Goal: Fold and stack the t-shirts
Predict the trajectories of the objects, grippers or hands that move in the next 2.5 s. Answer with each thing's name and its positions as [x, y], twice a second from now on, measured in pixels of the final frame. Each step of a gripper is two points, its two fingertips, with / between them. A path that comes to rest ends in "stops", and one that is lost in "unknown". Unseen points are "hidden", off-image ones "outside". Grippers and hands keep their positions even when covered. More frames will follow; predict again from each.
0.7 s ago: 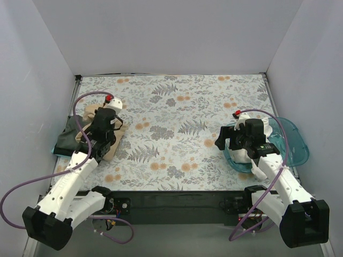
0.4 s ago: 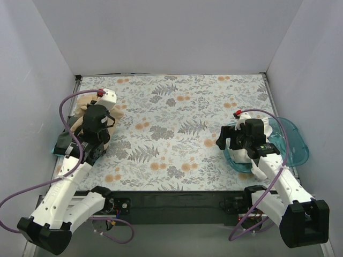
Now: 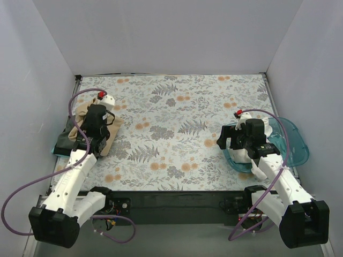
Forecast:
tan t-shirt: [95, 127] [84, 130] [82, 132] stops
robot's left gripper: [85, 117]/[87, 117] [67, 119]/[68, 119] [61, 120]/[70, 122] [52, 111]/[72, 108] [114, 98]/[132, 94] [137, 130]/[153, 127]
robot's right gripper: [217, 141]/[233, 140] [218, 141]/[234, 140] [219, 141]/[235, 140] [219, 141]/[235, 140] [220, 140]/[237, 140] [220, 135]/[236, 133]

